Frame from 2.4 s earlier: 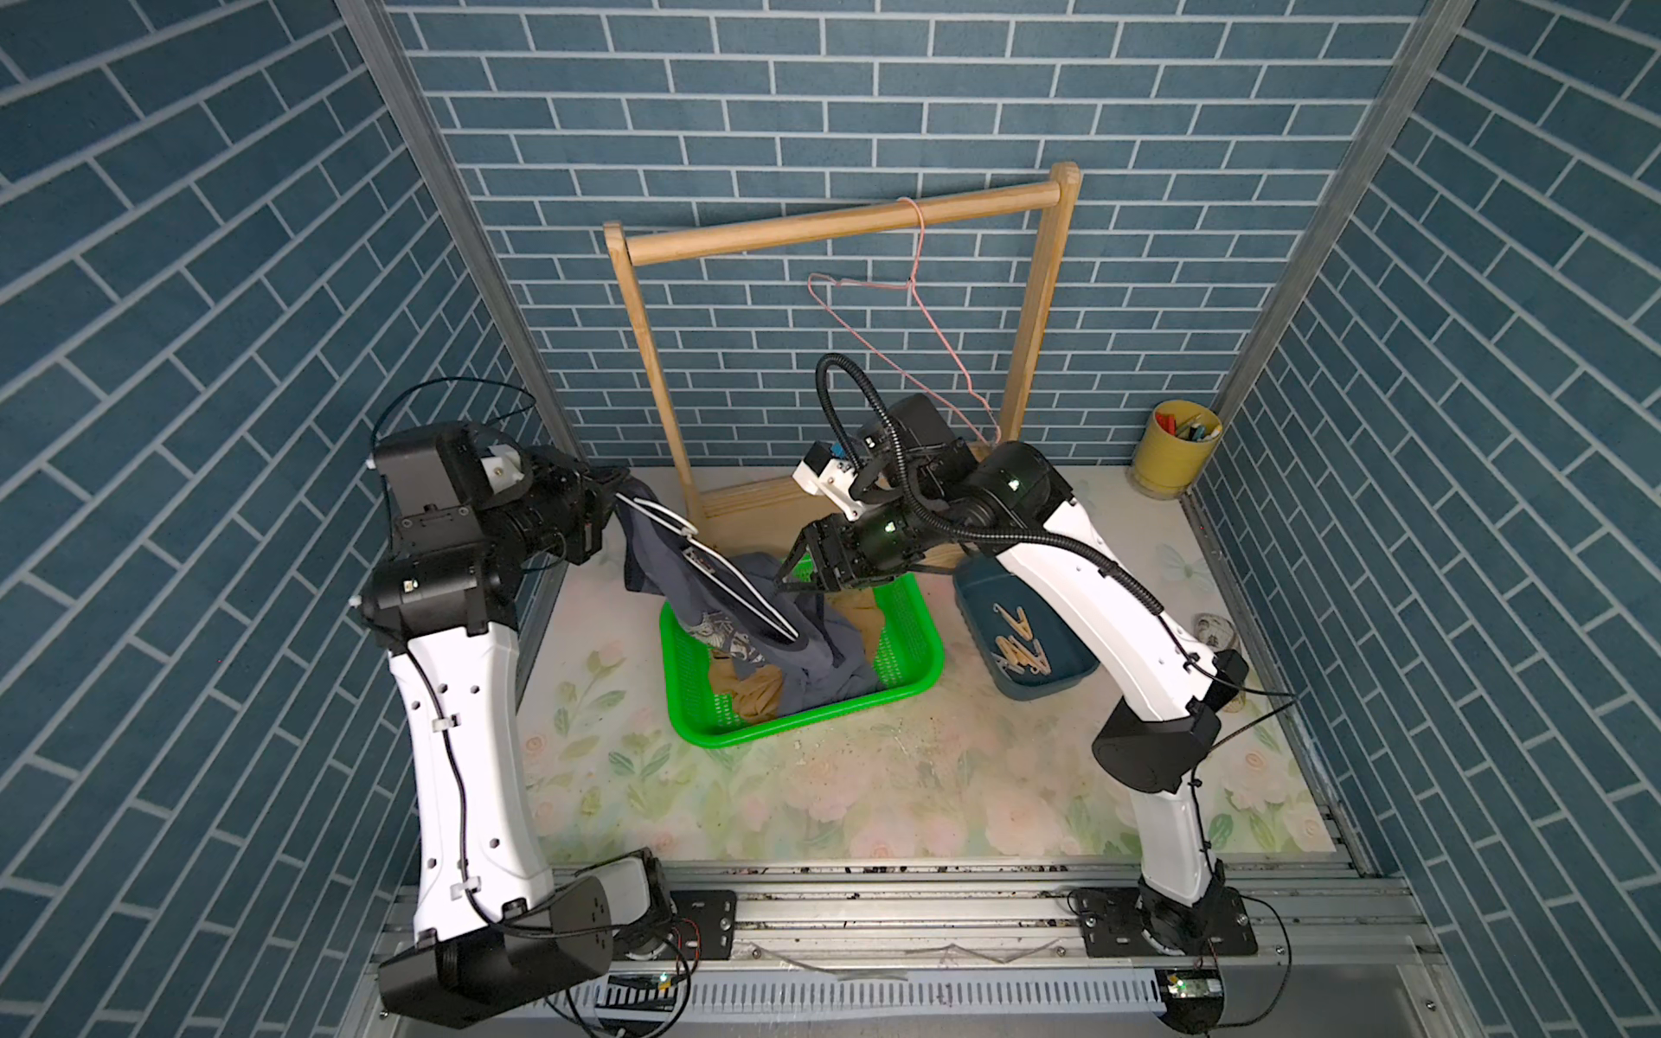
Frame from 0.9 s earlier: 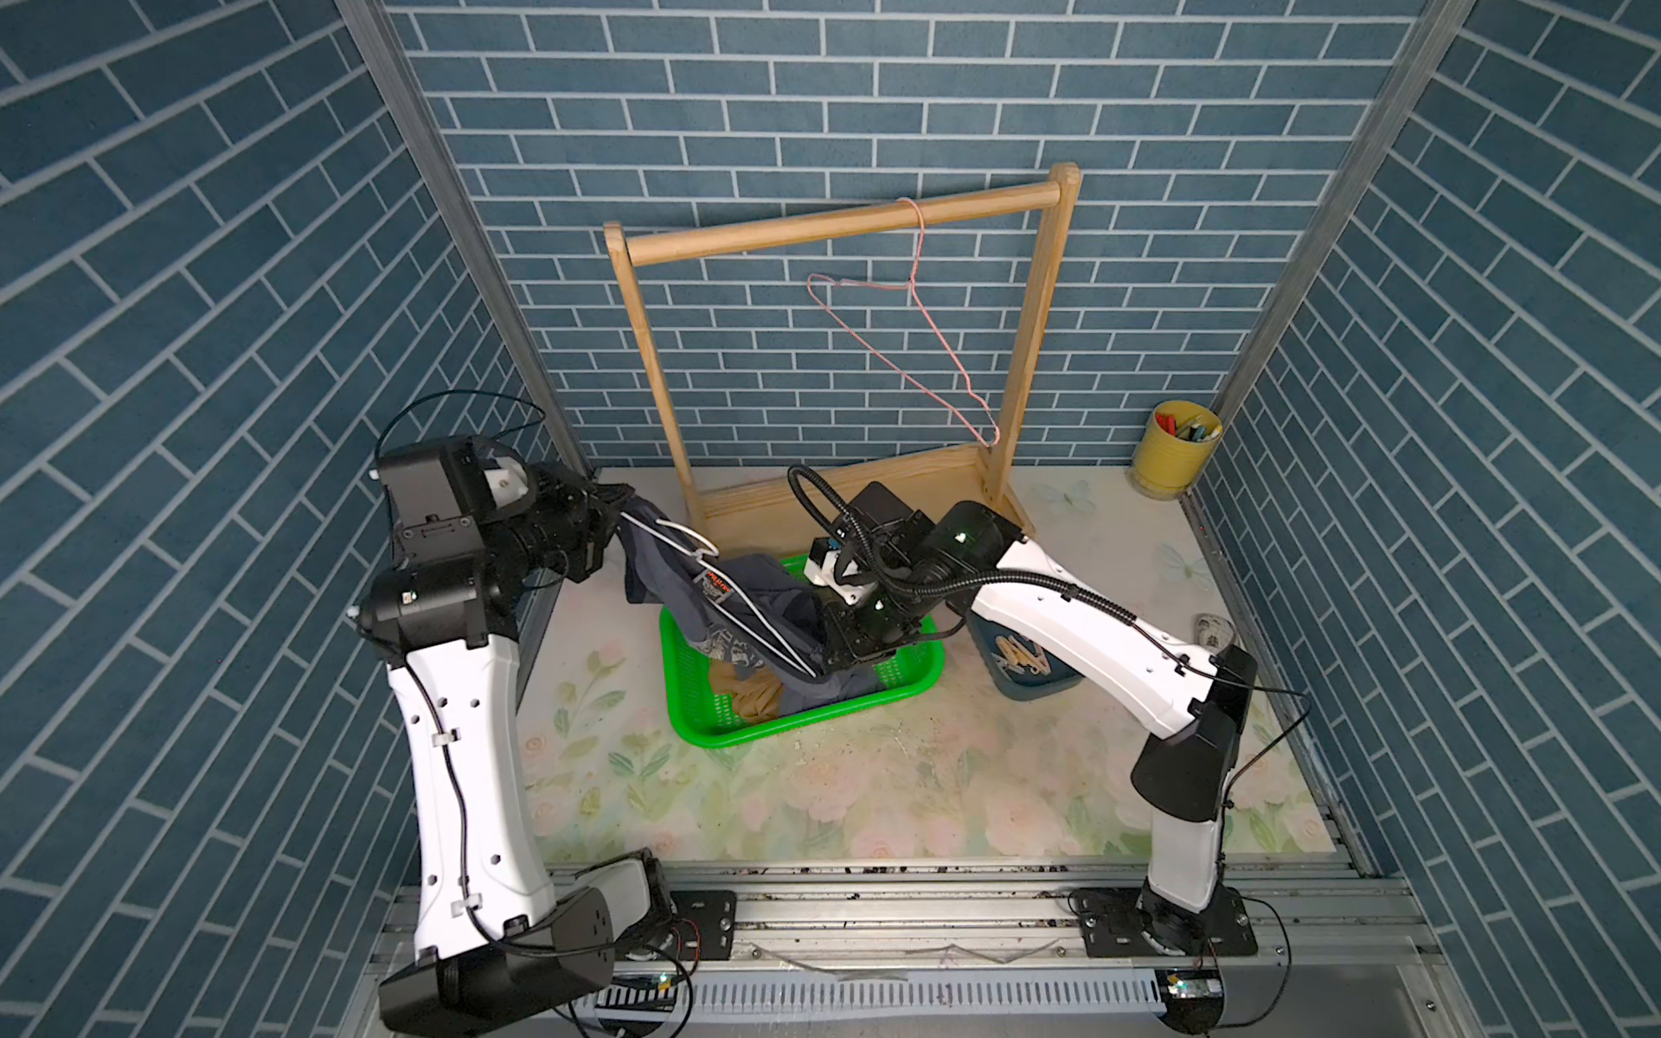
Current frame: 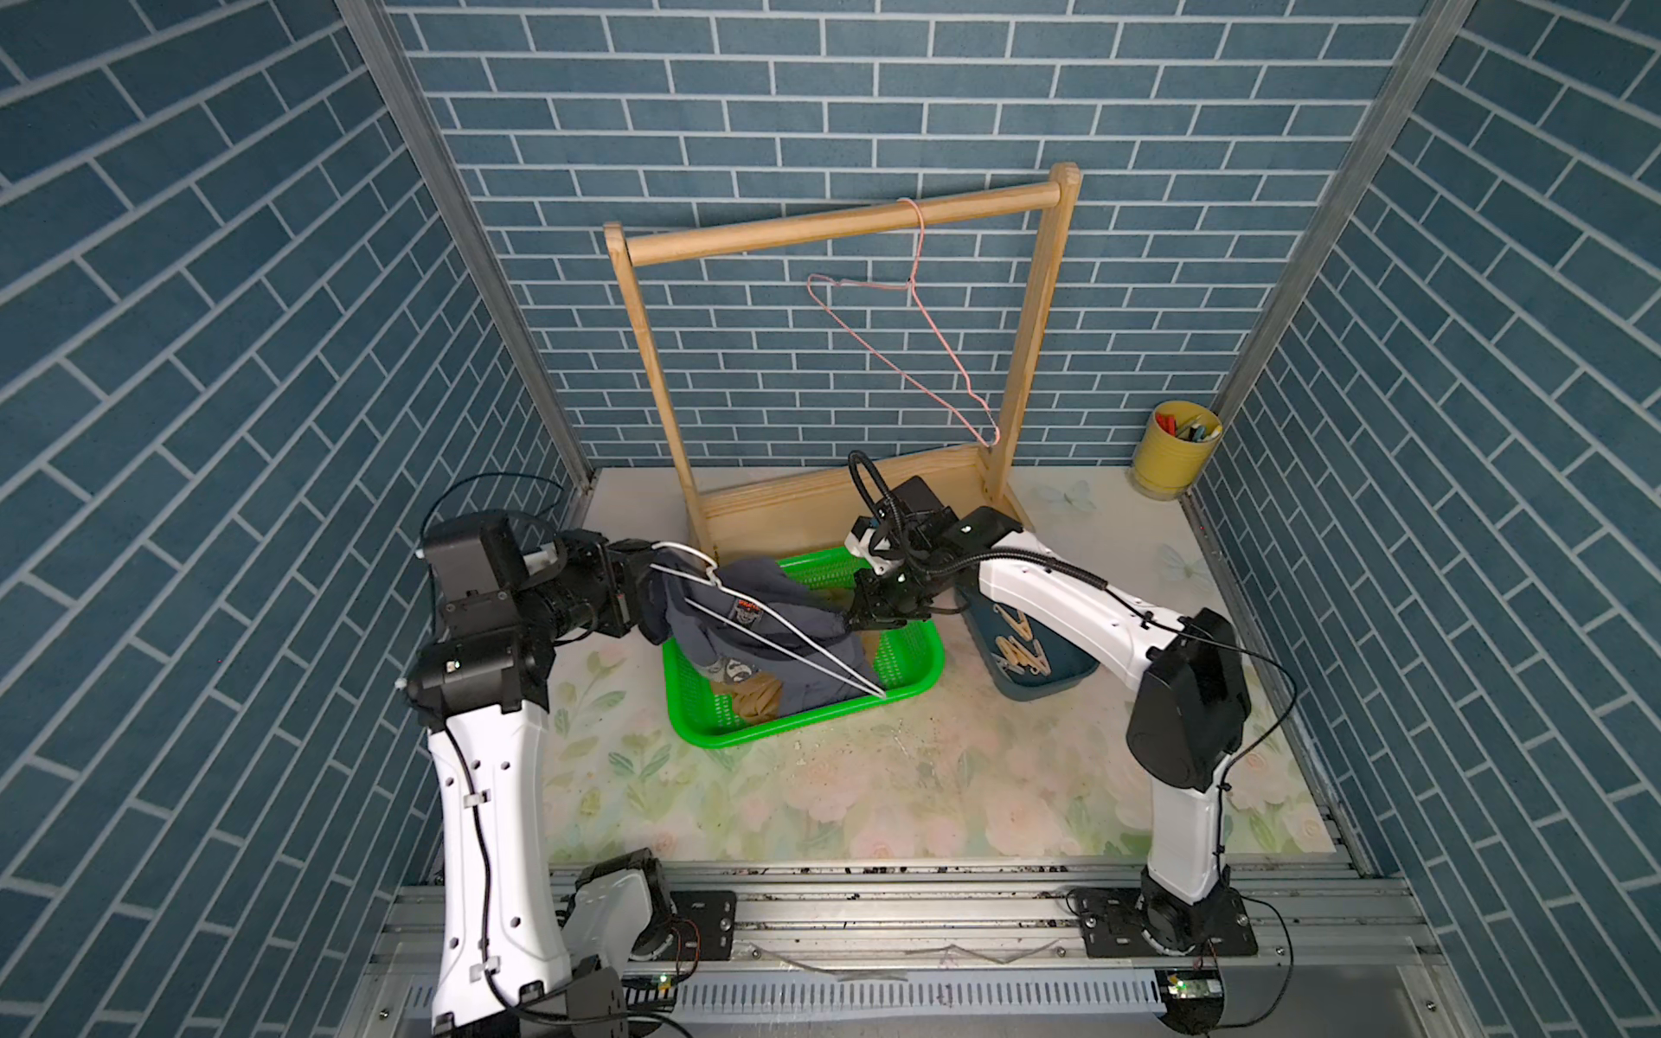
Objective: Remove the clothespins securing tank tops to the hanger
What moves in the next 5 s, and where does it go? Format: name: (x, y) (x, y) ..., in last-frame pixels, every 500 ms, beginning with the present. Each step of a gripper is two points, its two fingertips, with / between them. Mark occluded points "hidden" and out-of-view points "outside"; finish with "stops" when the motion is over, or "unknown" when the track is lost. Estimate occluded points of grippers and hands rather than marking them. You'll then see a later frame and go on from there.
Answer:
white wire hanger: (755, 620) (767, 637) (786, 646) (793, 642) (798, 636) (825, 639) (911, 639) (925, 530) (870, 481) (823, 482) (814, 463)
robot's left gripper: (664, 546)/(663, 543) (694, 574)/(693, 571) (726, 577)/(726, 574) (742, 577)/(742, 573) (747, 567)/(747, 564) (751, 572)/(751, 567) (738, 615)/(747, 590) (725, 629)/(750, 600) (737, 502)/(759, 452) (800, 417)/(799, 372) (791, 387)/(790, 385)
robot's right gripper: (846, 628)/(846, 628) (857, 654)/(885, 653) (861, 624)/(893, 618) (847, 633)/(879, 626) (825, 677)/(856, 667) (850, 695)/(851, 694) (963, 728)/(964, 728) (951, 558)/(953, 559) (896, 544)/(897, 544) (837, 552)/(839, 551) (832, 555)/(843, 553)

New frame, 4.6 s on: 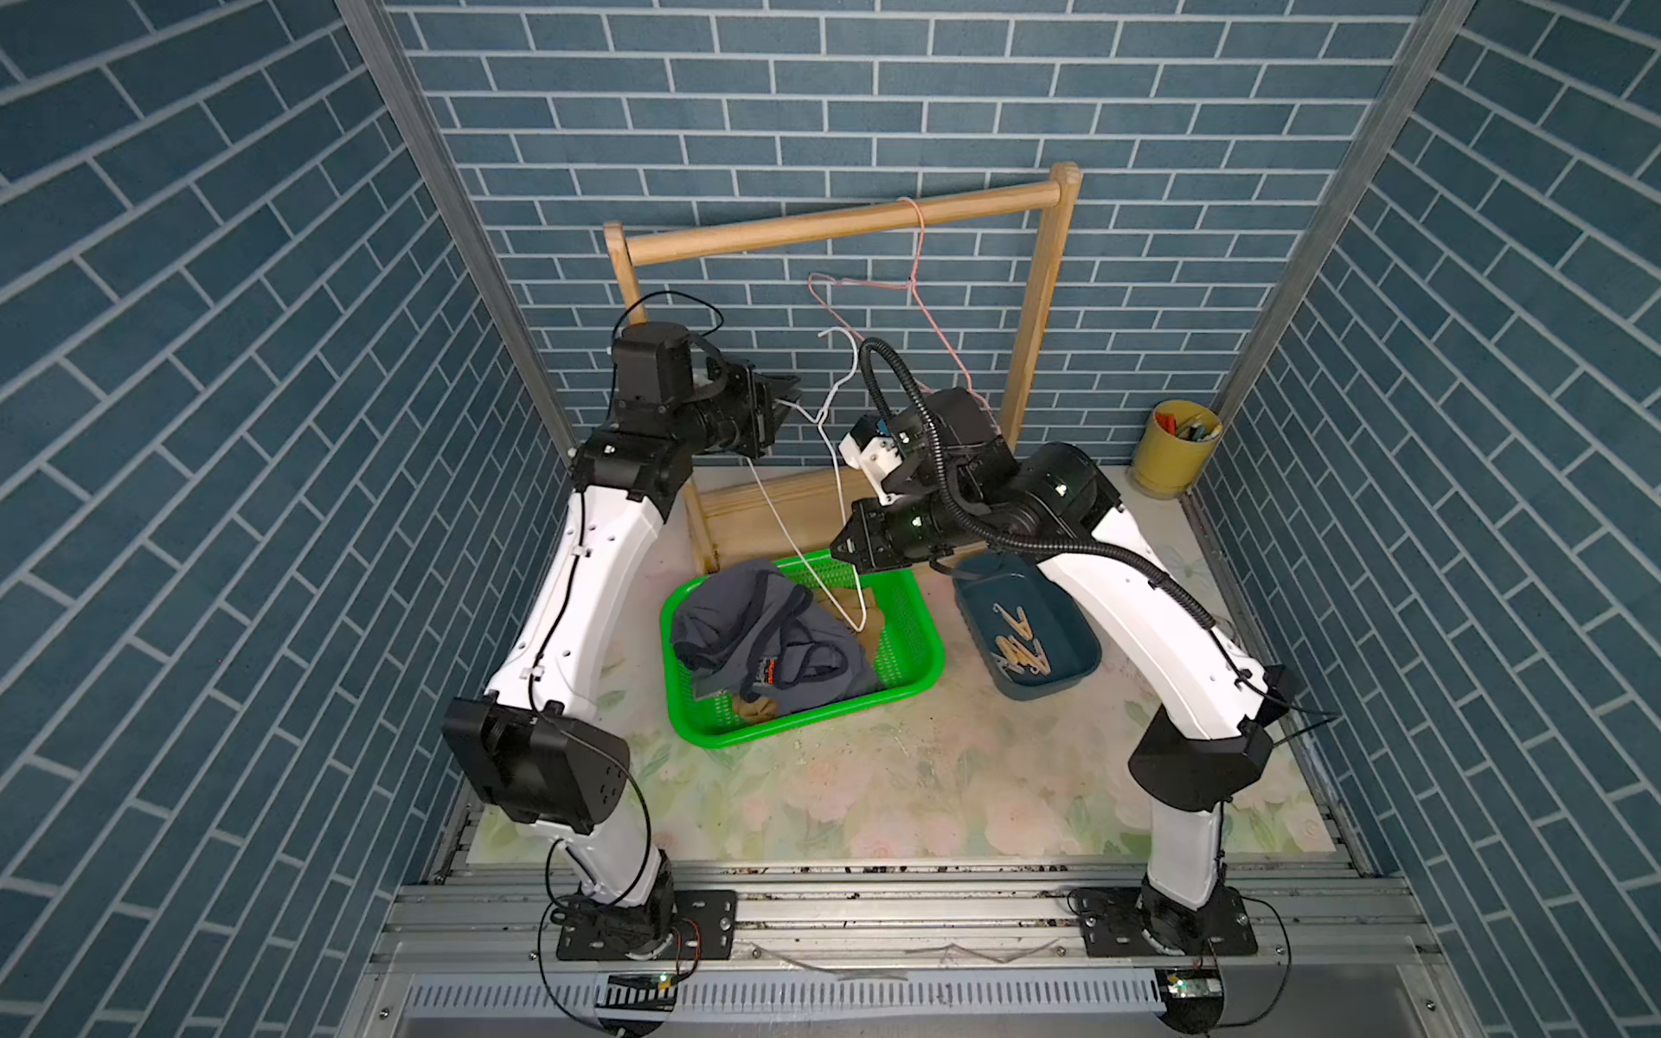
white wire hanger: (812, 483) (816, 455) (824, 426) (822, 395) (818, 363) (813, 331) (803, 309) (818, 360) (853, 487) (865, 507) (871, 511)
robot's left gripper: (798, 391)/(797, 378) (790, 383)/(789, 380) (799, 392)/(791, 342) (733, 473)/(743, 399) (724, 537)/(741, 468) (727, 551)/(746, 483) (730, 541)/(749, 475) (728, 540)/(748, 475) (728, 542)/(749, 477) (705, 533)/(744, 483) (746, 502)/(795, 466)
robot's right gripper: (833, 551)/(835, 551) (838, 568)/(857, 565) (869, 557)/(870, 557) (883, 477)/(884, 477) (844, 466)/(845, 466) (832, 453)/(833, 453) (818, 438)/(819, 438) (829, 457)/(831, 457) (838, 444)/(838, 444) (852, 481)/(873, 484) (910, 501)/(937, 516)

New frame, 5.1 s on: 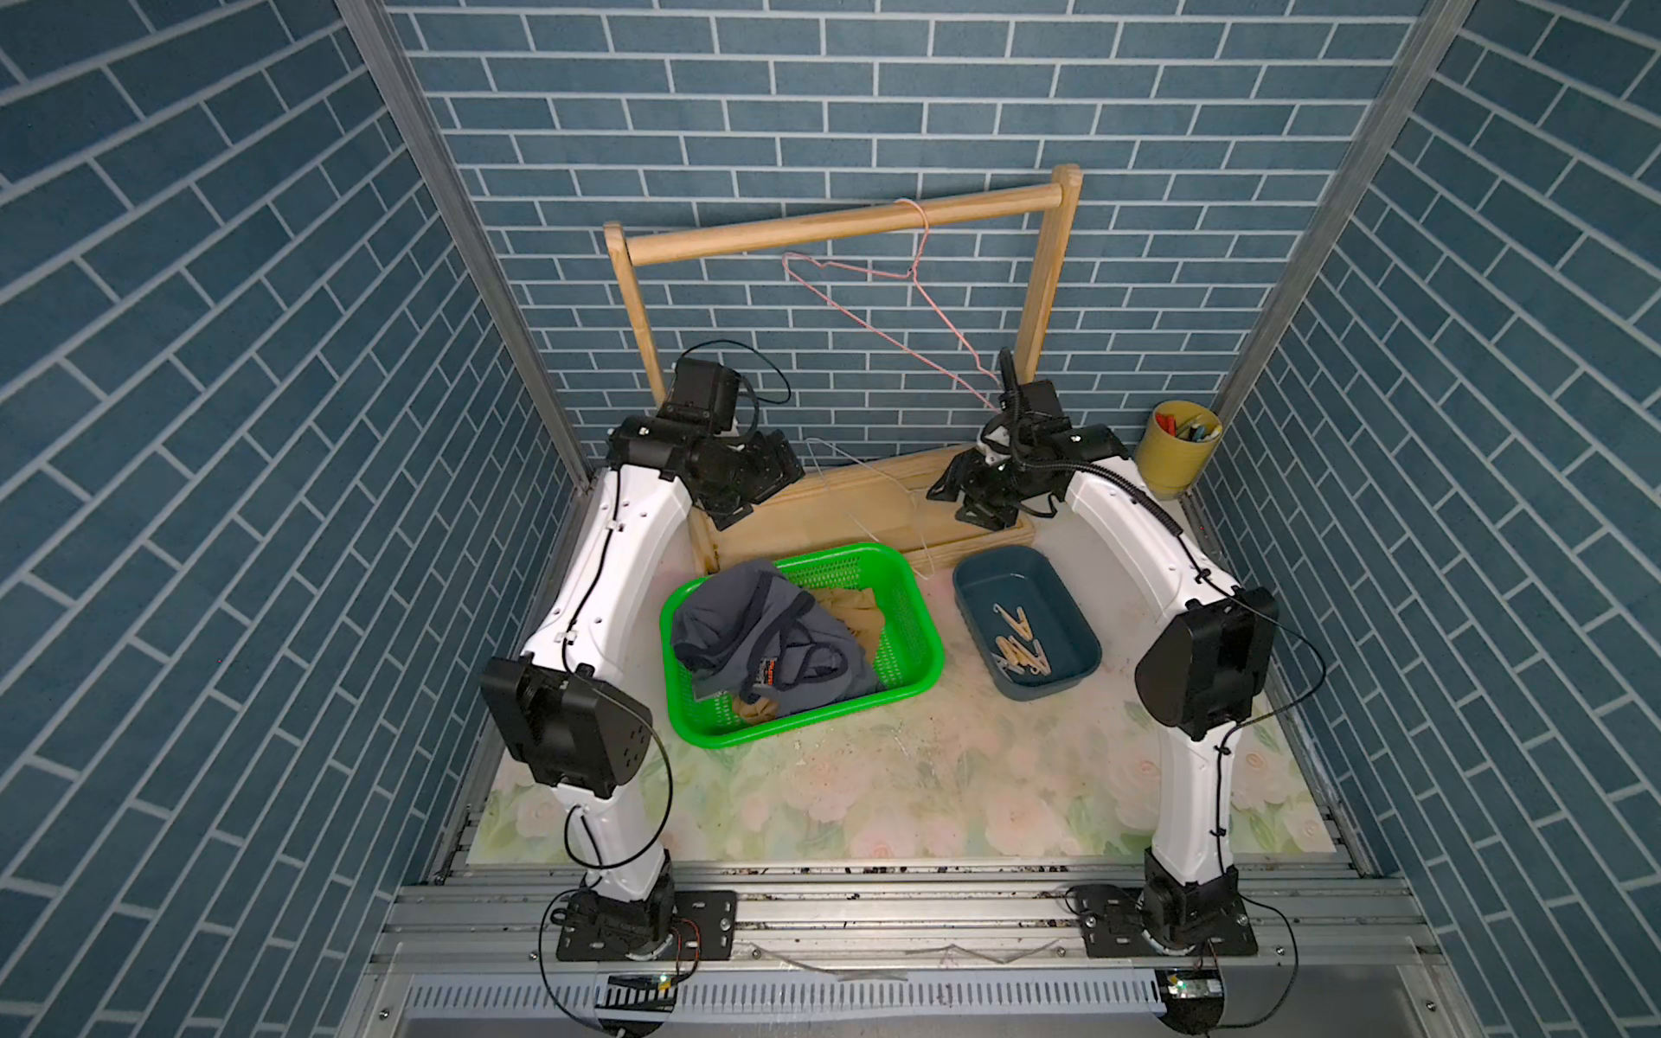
white wire hanger: (872, 511) (872, 511) (881, 509) (893, 507) (898, 506) (901, 506) (939, 509) (983, 545) (941, 510) (878, 458) (815, 405)
pink wire hanger: (901, 311) (892, 324) (897, 335) stops
robot's left gripper: (752, 505)/(802, 471) (746, 522)/(798, 489) (741, 545)/(793, 512) (738, 554)/(789, 519) (734, 562)/(786, 527) (736, 564)/(787, 529) (736, 560)/(787, 524) (743, 556)/(792, 520) (742, 561)/(789, 524) (731, 550)/(779, 514) (751, 462)/(793, 421)
robot's right gripper: (927, 496)/(953, 514) (920, 537)/(943, 557) (918, 554)/(936, 571) (910, 560)/(922, 573) (913, 571)/(929, 585) (918, 575)/(919, 576) (960, 562)/(961, 563) (1024, 606)/(1026, 607) (1056, 625)/(1058, 625) (949, 528)/(950, 527) (891, 488)/(892, 488)

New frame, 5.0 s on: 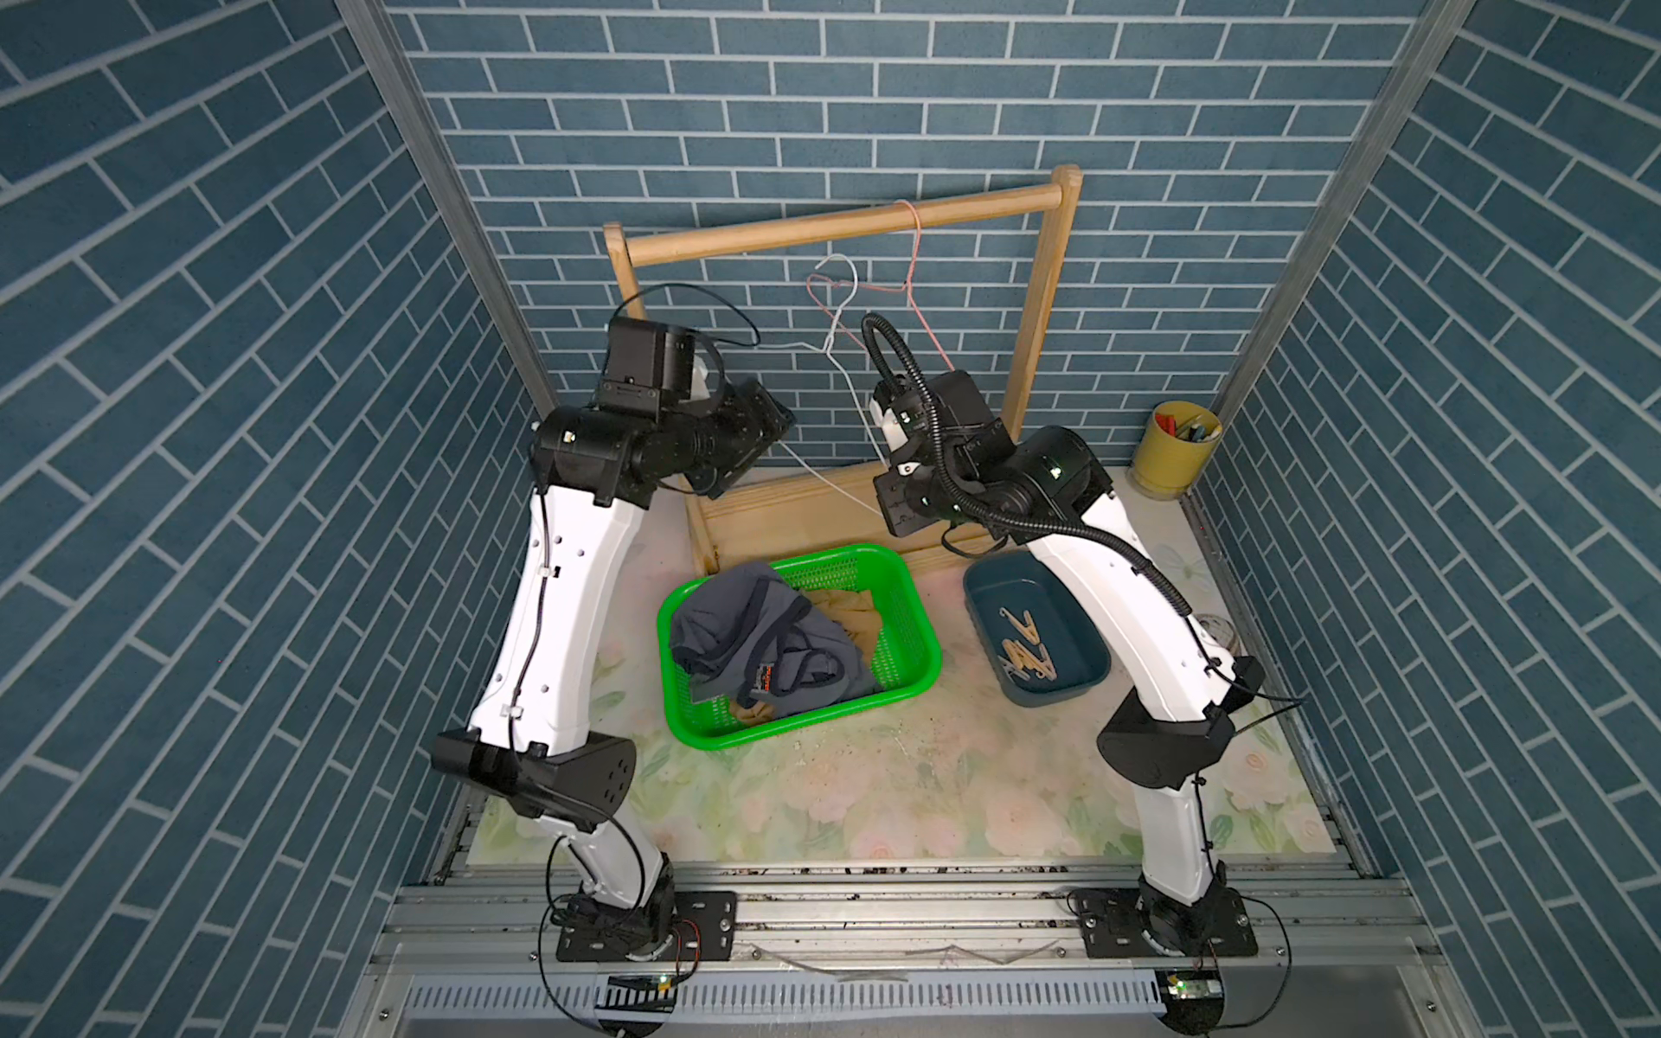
white wire hanger: (815, 405) (805, 398) (804, 387) (797, 391) (799, 391) (804, 374) (802, 355) (787, 328) (790, 353) (787, 356) (763, 361)
robot's left gripper: (751, 461)/(794, 420) (810, 423)/(835, 384) (816, 453)/(842, 416) (830, 461)/(855, 426) (857, 442)/(858, 440) (873, 415)/(875, 413) (886, 391)/(887, 390) (854, 360)/(855, 358) (848, 406)/(858, 387) (798, 423)/(845, 378) (612, 607)/(687, 582)
robot's right gripper: (891, 488)/(892, 488) (868, 487)/(870, 487) (867, 481)/(869, 480) (857, 482)/(858, 482) (856, 480)/(858, 479) (888, 480)/(913, 474) (925, 481)/(951, 476) (923, 495)/(948, 491) (951, 506)/(977, 502) (1017, 518)/(1070, 519) (1091, 628)/(1166, 642)

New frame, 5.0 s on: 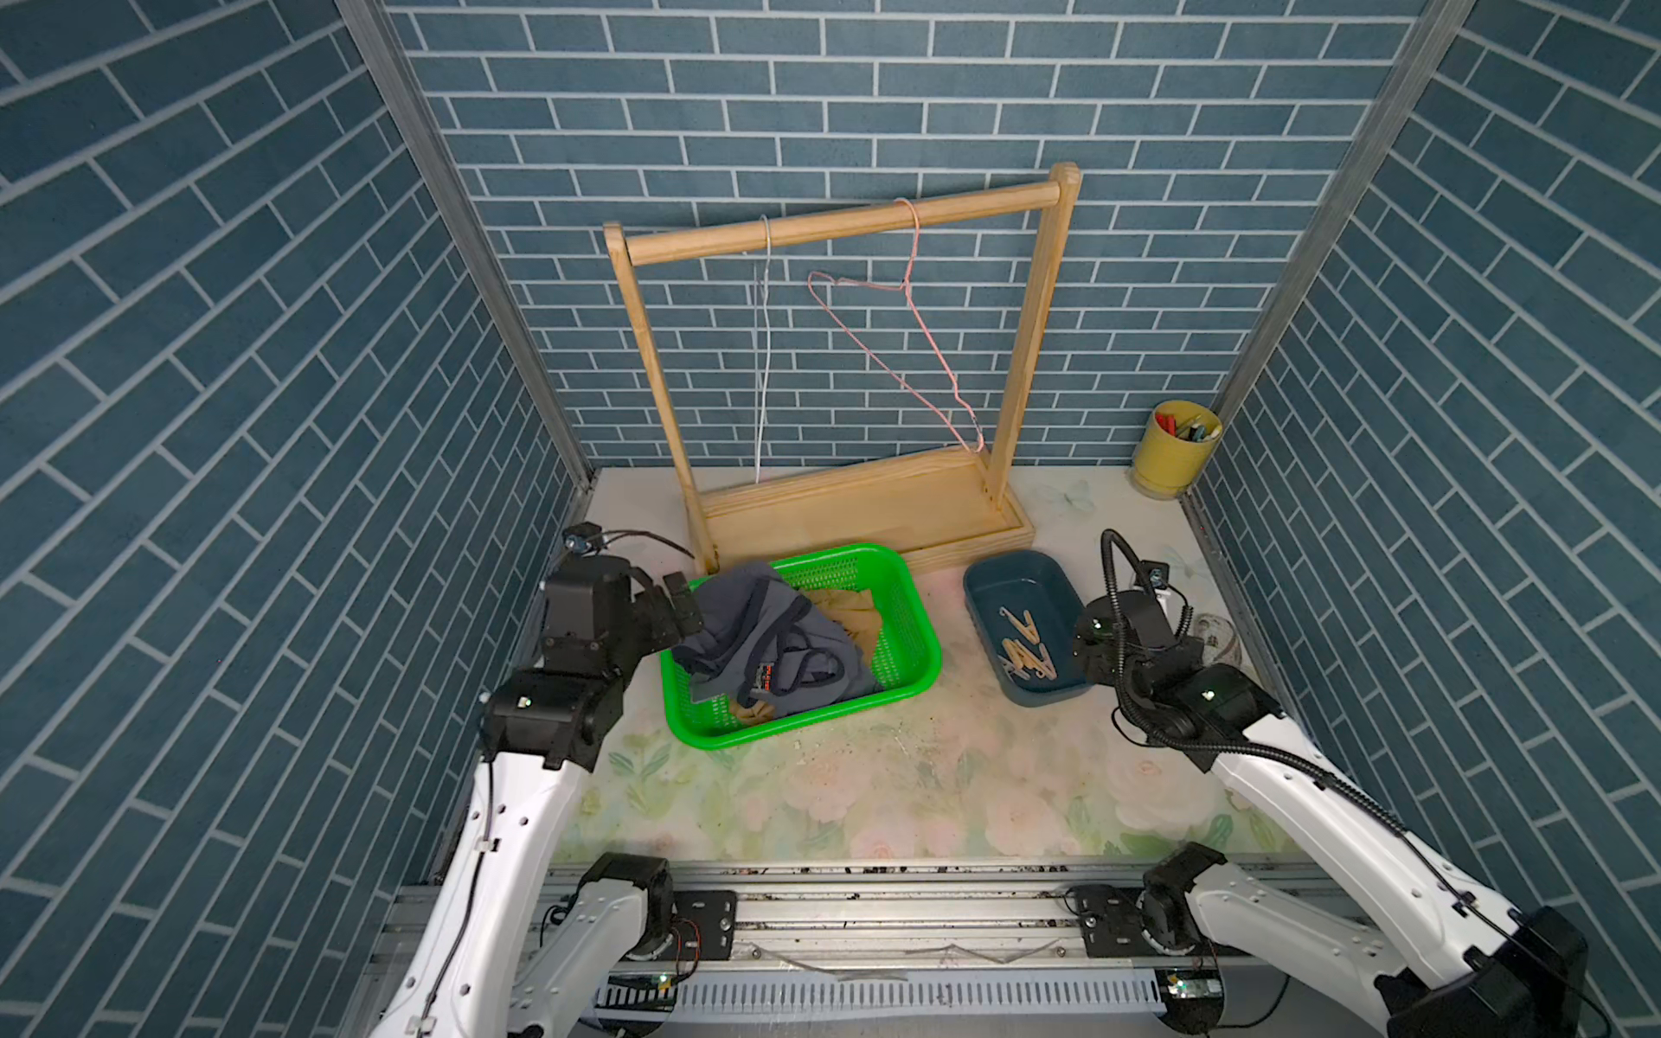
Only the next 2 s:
robot's left gripper: (612, 608)/(687, 582) (598, 637)/(666, 621) (613, 621)/(680, 615) (645, 597)/(709, 598) (657, 597)/(720, 600)
robot's right gripper: (1091, 628)/(1166, 642) (1117, 617)/(1185, 630) stops

